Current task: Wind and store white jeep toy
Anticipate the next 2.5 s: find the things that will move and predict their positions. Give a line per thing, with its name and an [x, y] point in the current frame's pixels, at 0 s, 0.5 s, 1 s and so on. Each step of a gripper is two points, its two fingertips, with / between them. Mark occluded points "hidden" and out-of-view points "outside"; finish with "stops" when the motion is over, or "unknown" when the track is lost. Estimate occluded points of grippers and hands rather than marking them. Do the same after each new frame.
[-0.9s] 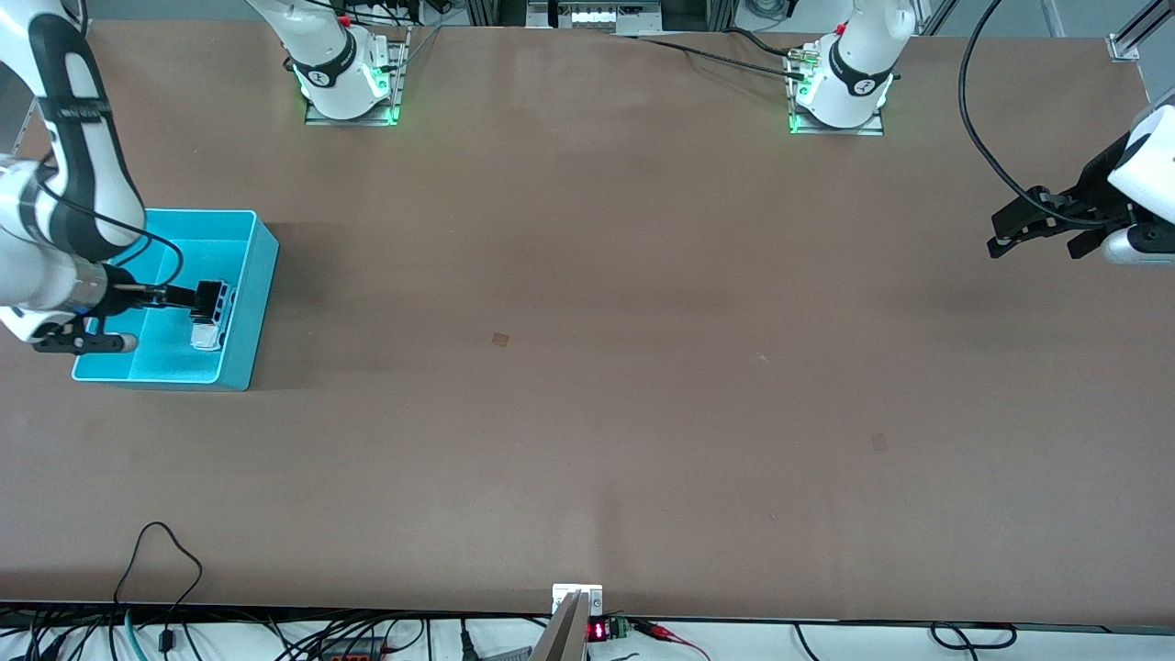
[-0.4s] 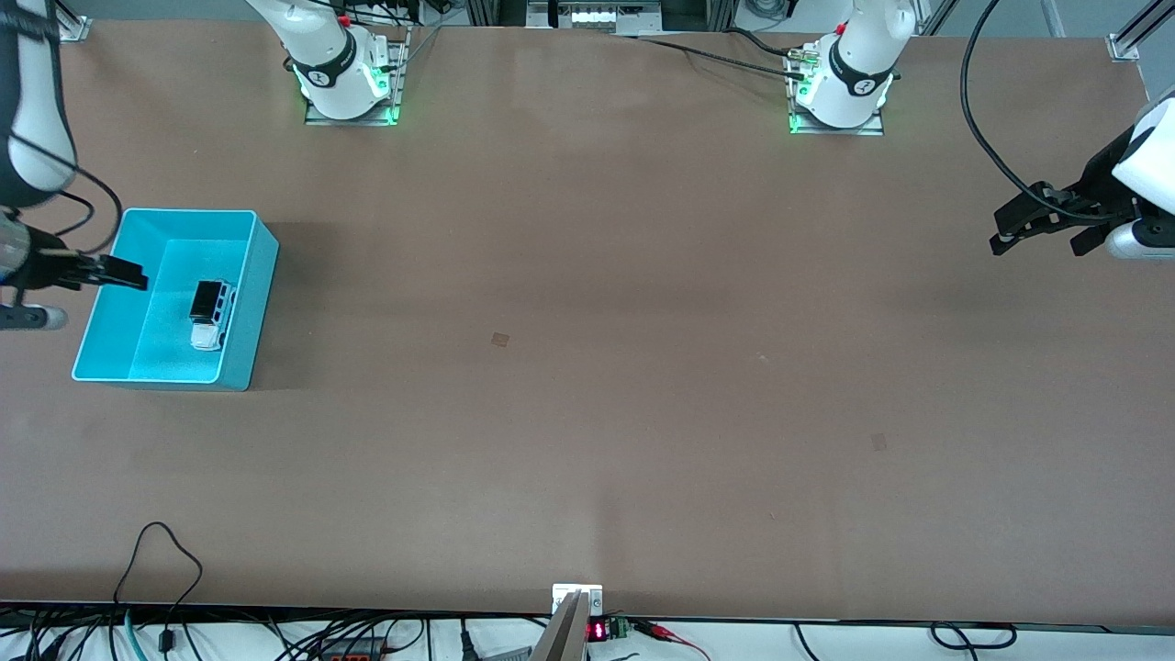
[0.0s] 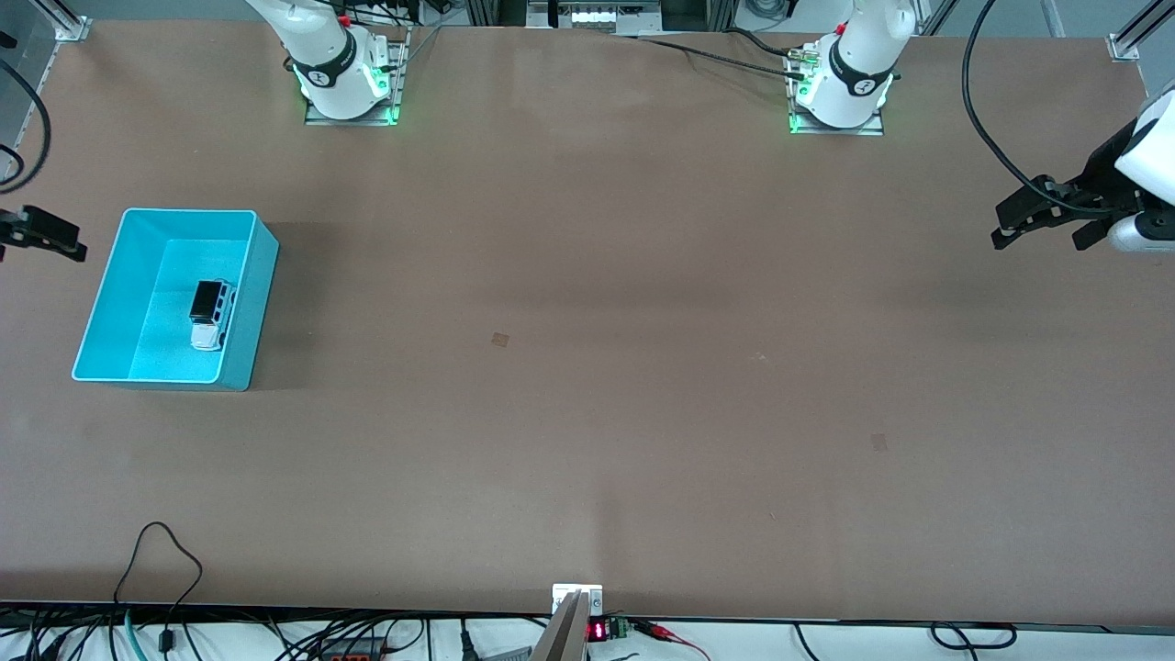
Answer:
robot's right gripper: [6, 255]/[82, 256] [26, 240]/[103, 235] [51, 236]/[126, 230] stops

